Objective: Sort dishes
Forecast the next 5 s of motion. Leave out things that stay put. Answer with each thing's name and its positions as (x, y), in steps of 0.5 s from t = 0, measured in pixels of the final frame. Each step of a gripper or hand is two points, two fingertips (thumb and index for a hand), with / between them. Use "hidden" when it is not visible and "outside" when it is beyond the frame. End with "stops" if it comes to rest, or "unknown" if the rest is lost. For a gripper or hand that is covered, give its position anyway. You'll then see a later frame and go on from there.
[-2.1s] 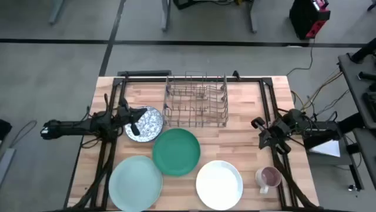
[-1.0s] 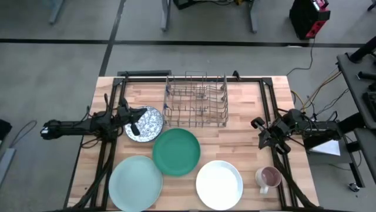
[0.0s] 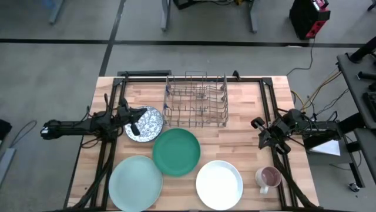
robot's left gripper: (147, 110)/(147, 110) (147, 110)/(147, 110) (147, 110)/(147, 110) (146, 108)/(146, 108) (149, 115)/(149, 115) (150, 130)/(150, 130) (141, 156)/(141, 156) (133, 160)/(133, 160) (130, 158)/(131, 159) (129, 154)/(130, 160) (129, 157)/(131, 163)
robot's right gripper: (261, 149)/(260, 148) (261, 149)/(260, 148) (261, 149)/(260, 148) (259, 145)/(259, 145) (260, 145)/(260, 145) (248, 123)/(248, 123) (243, 122)/(243, 122) (243, 124)/(243, 123) stops

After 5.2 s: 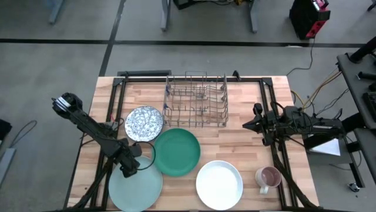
pale blue-green plate: (136, 183) (142, 188) (143, 190) (140, 181) (153, 165) (174, 167) (166, 177) (182, 102) (185, 78) (182, 71) (181, 71)
robot's left gripper: (130, 158)/(131, 163) (131, 165)/(132, 166) (131, 169)/(131, 169) (127, 158)/(127, 158) (137, 141)/(137, 141) (155, 131)/(155, 131) (152, 149)/(152, 149) (162, 67)/(163, 67) (170, 56)/(170, 56) (167, 57)/(167, 57) (166, 57)/(166, 57)
robot's right gripper: (243, 127)/(243, 126) (243, 127)/(243, 126) (243, 127)/(243, 126) (243, 126)/(243, 126) (243, 126)/(243, 126) (243, 127)/(243, 126) (243, 126)/(243, 126) (241, 118)/(241, 117) (244, 106)/(244, 106) (254, 95)/(254, 94) (255, 94)/(255, 94)

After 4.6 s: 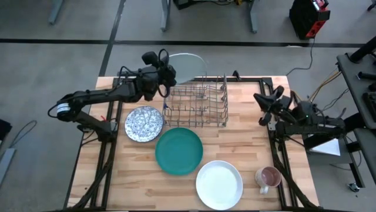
pale blue-green plate: (182, 69) (180, 71) (179, 72) (179, 73) (180, 74) (181, 75) (182, 75) (181, 76) (181, 76) (180, 76) (182, 78)
robot's left gripper: (167, 56)/(167, 56) (164, 57)/(164, 57) (161, 59)/(161, 59) (162, 61)/(162, 61) (162, 62)/(162, 62) (163, 63)/(164, 64) (164, 64)/(166, 67) (163, 63)/(167, 68) (161, 60)/(167, 67) (159, 59)/(166, 67) (162, 63)/(169, 71)

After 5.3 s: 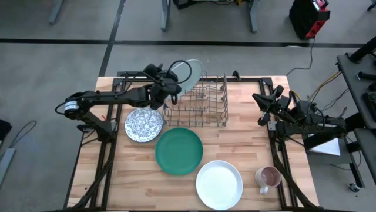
robot's left gripper: (162, 64)/(170, 71) (162, 69)/(170, 76) (159, 72)/(168, 79) (157, 78)/(164, 85) (158, 80)/(166, 87) (161, 82)/(168, 91) (162, 83)/(170, 91) (160, 81)/(170, 91) (158, 75)/(168, 86) (156, 73)/(165, 86) (157, 80)/(163, 94)
robot's right gripper: (253, 95)/(253, 95) (253, 95)/(253, 95) (253, 95)/(253, 95) (253, 95)/(253, 95) (253, 95)/(253, 95) (253, 95)/(253, 95) (253, 95)/(253, 95) (253, 95)/(253, 95) (253, 95)/(253, 95) (253, 94)/(253, 93) (245, 96)/(245, 95)

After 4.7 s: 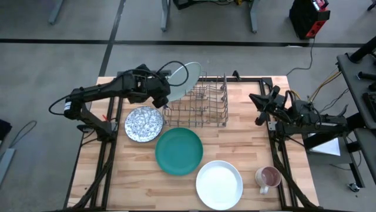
robot's left gripper: (152, 75)/(161, 88) (161, 89)/(165, 104) (171, 123)/(173, 140) (158, 120)/(165, 135) (156, 123)/(163, 137) (155, 138)/(159, 152) (156, 142)/(160, 157) (156, 148)/(159, 162) (158, 150)/(161, 163) (159, 152)/(162, 165) (159, 153)/(162, 166)
robot's right gripper: (249, 95)/(250, 95) (242, 99)/(242, 98) (238, 105)/(238, 104) (235, 105)/(235, 105) (225, 106)/(225, 106) (211, 115)/(211, 115) (207, 131)/(207, 130) (208, 145)/(208, 145) (208, 150)/(208, 149) (207, 150)/(207, 150) (202, 148)/(205, 146)

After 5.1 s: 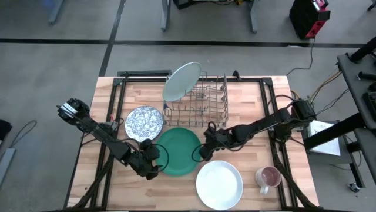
dark green plate: (178, 152) (177, 152) (178, 161) (179, 161) (179, 151) (190, 133) (192, 105) (193, 81) (189, 86) (187, 90) (187, 91)
human hand: outside outside outside outside outside outside outside outside (228, 211)/(231, 208) (219, 210)/(224, 207) (217, 208)/(223, 207)
robot's left gripper: (159, 153)/(162, 166) (160, 153)/(163, 166) (165, 155)/(166, 169) (165, 150)/(166, 165) (160, 142)/(163, 158) (156, 134)/(160, 150) (149, 122)/(156, 137) (142, 112)/(150, 126) (133, 103)/(144, 115) (131, 100)/(142, 113) (131, 100)/(142, 113)
robot's right gripper: (202, 148)/(205, 145) (195, 153)/(198, 149) (195, 151)/(196, 150) (194, 144)/(194, 144) (194, 132)/(194, 132) (205, 112)/(205, 112) (216, 77)/(216, 77) (203, 62)/(203, 62) (195, 68)/(195, 68) (191, 73)/(191, 73) (191, 74)/(191, 73)

